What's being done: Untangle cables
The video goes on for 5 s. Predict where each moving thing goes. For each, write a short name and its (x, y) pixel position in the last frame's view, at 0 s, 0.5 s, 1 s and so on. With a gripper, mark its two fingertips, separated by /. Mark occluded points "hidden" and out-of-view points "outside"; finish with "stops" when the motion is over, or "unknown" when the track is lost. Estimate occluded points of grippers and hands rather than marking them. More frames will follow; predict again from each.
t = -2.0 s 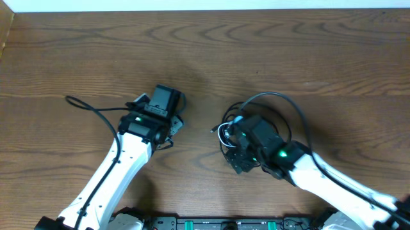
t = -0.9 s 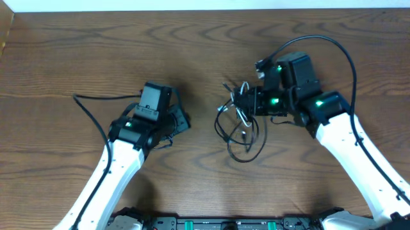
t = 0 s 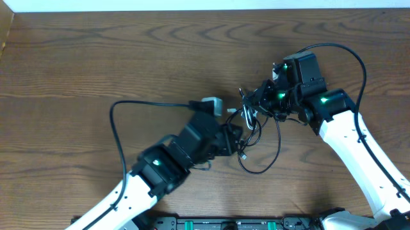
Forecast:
black cable: (254, 133) (255, 134) (254, 135) (256, 134) (259, 128) (258, 121) (256, 125) (246, 135) stops
white cable: (247, 115) (247, 114) (241, 117) (233, 118) (218, 114) (205, 110) (207, 111) (219, 116) (224, 115) stops
robot's left gripper: (230, 130)/(242, 130) (246, 124)/(253, 123) (231, 128)/(233, 127) (209, 116)/(211, 116) (150, 101)/(151, 100) (112, 105)/(113, 104) (150, 103)/(151, 102) (173, 117)/(191, 105) (185, 123)/(208, 111) (185, 125)/(209, 112) (185, 127)/(208, 113)
robot's right gripper: (246, 101)/(246, 101) (246, 103)/(246, 104) (252, 110)/(252, 110) (267, 116)/(267, 116) (307, 125)/(307, 125) (325, 123)/(328, 124) (278, 114)/(278, 114) (264, 115)/(264, 115) (295, 125)/(296, 125) (273, 104)/(284, 106) (255, 134)/(259, 135)

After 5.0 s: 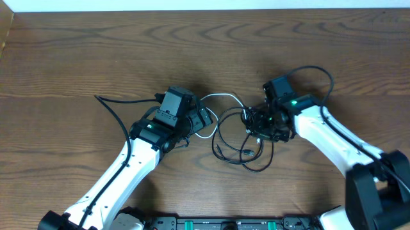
black cable: (247, 134) (245, 130) (243, 127) (247, 128) (246, 128) (245, 127) (244, 126) (240, 125) (236, 125) (240, 125) (248, 130)
white cable: (224, 115) (225, 111) (225, 105) (225, 103) (226, 103) (227, 103) (226, 103) (221, 103) (218, 105) (218, 121) (221, 125)
robot's left gripper: (185, 127)/(208, 113) (185, 127)/(208, 113) (184, 128)/(208, 115) (184, 129)/(208, 116) (213, 118)/(236, 114) (214, 119)/(236, 116) (211, 120)/(234, 116) (207, 118)/(230, 114) (205, 121)/(229, 117) (208, 122)/(225, 119) (216, 121)/(223, 118)
robot's right gripper: (255, 134)/(259, 135) (254, 126)/(260, 129) (251, 119)/(254, 121) (253, 122)/(253, 122) (254, 120)/(254, 120) (255, 124)/(258, 125) (248, 120)/(252, 122) (245, 114)/(250, 116) (237, 113)/(237, 113) (238, 111)/(238, 111) (225, 124)/(225, 124)

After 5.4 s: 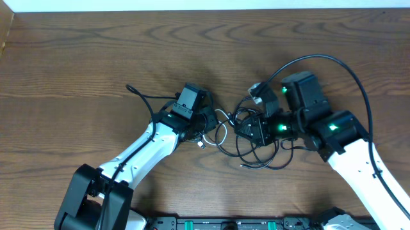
black cable: (254, 134) (254, 134) (254, 134) (253, 134) (254, 131) (261, 129) (266, 129) (266, 125) (265, 128) (267, 130) (268, 131)
white cable: (224, 128) (224, 128) (224, 128) (226, 126) (229, 124) (233, 129) (238, 134) (243, 126) (244, 128) (247, 128) (250, 127)
robot's left gripper: (213, 122)/(215, 121) (211, 125)/(220, 119) (213, 126)/(215, 125) (213, 126)/(214, 126) (230, 123)/(231, 123) (246, 116)/(253, 116) (237, 135)/(247, 131) (237, 131)/(252, 123) (240, 121)/(253, 111) (255, 124)/(256, 123) (247, 121)/(249, 121)
robot's right gripper: (237, 130)/(241, 129) (247, 134)/(256, 135) (248, 131)/(263, 137) (260, 121)/(260, 122) (257, 113)/(257, 113) (256, 121)/(256, 121) (259, 114)/(259, 114) (259, 114)/(259, 114) (261, 116)/(261, 116) (262, 117)/(262, 117) (308, 124)/(308, 124)

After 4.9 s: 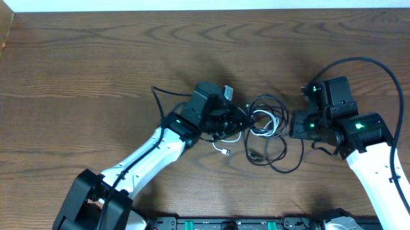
black cable: (269, 131) (262, 130) (245, 134) (244, 134) (243, 135) (238, 129) (224, 128) (229, 132) (236, 123) (232, 103) (240, 125)
white cable: (251, 127) (247, 125) (240, 125) (239, 125) (238, 125) (234, 118) (221, 116) (229, 121) (233, 117) (259, 115) (291, 128)
robot's left gripper: (250, 123)/(252, 123) (241, 117)/(242, 117) (240, 116)/(241, 116) (241, 117)/(241, 117) (241, 117)/(241, 117) (212, 114)/(213, 114) (211, 106)/(212, 105) (231, 111)/(232, 110) (232, 104)/(233, 104) (186, 98)/(187, 97) (170, 94)/(171, 94)
robot's right gripper: (298, 124)/(298, 124) (291, 116)/(301, 117) (266, 117)/(276, 115) (259, 125)/(264, 125) (254, 127)/(254, 127) (308, 81)/(308, 81) (294, 105)/(306, 106) (261, 116)/(277, 118) (260, 129)/(274, 131) (323, 129)/(333, 135) (350, 135)/(363, 145)

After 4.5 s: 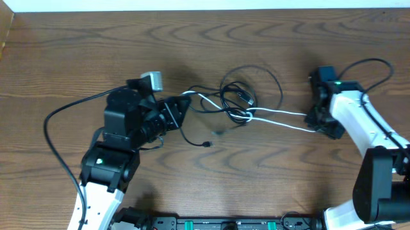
black cable: (232, 103) (240, 125) (241, 125) (258, 121) (273, 119) (277, 121) (282, 121) (283, 119) (283, 117) (240, 104) (211, 112)
white cable: (259, 115) (291, 128) (287, 123) (317, 98) (344, 75) (338, 87) (339, 105) (338, 108) (337, 112) (323, 126) (295, 130)
robot's left gripper: (186, 98)/(187, 97) (170, 94)/(171, 94) (178, 100)/(179, 99) (183, 104)/(184, 104) (178, 112)/(199, 101) (207, 111)/(230, 104) (260, 126)/(280, 114) (281, 140)/(287, 115) (277, 113)/(277, 112) (242, 82)/(243, 81) (214, 96)/(215, 95)
robot's right gripper: (323, 129)/(333, 135) (350, 135)/(363, 145) (316, 116)/(329, 123) (364, 67)/(364, 67) (385, 29)/(385, 29) (369, 43)/(369, 43) (369, 53)/(369, 53) (369, 61)/(369, 61) (376, 72)/(376, 72) (371, 112)/(371, 112) (361, 134)/(376, 149)

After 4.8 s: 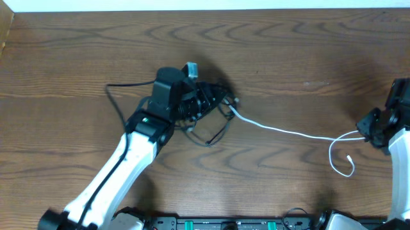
black cable: (213, 111) (208, 114) (204, 117) (208, 119) (211, 122) (215, 121) (222, 116) (229, 111) (226, 111) (199, 97) (190, 98)
white cable: (305, 135) (279, 121) (259, 110) (262, 113) (265, 116) (267, 117) (270, 115) (272, 114) (276, 117) (275, 119) (250, 109)
robot's left gripper: (223, 94)/(224, 93) (210, 100)/(211, 99) (216, 104)/(217, 104) (216, 104)/(216, 104) (213, 114)/(214, 113) (236, 117)/(237, 116) (245, 111)/(246, 111) (247, 104)/(248, 103) (241, 99)/(242, 99) (195, 84)/(196, 83) (178, 78)/(179, 78)
robot's right gripper: (370, 133)/(375, 137) (354, 130)/(380, 157) (354, 130)/(380, 157) (354, 130)/(380, 157) (355, 129)/(380, 156) (334, 107)/(347, 127) (292, 112)/(309, 133) (273, 134)/(290, 149) (283, 139)/(283, 139) (366, 112)/(366, 112) (327, 105)/(341, 124)

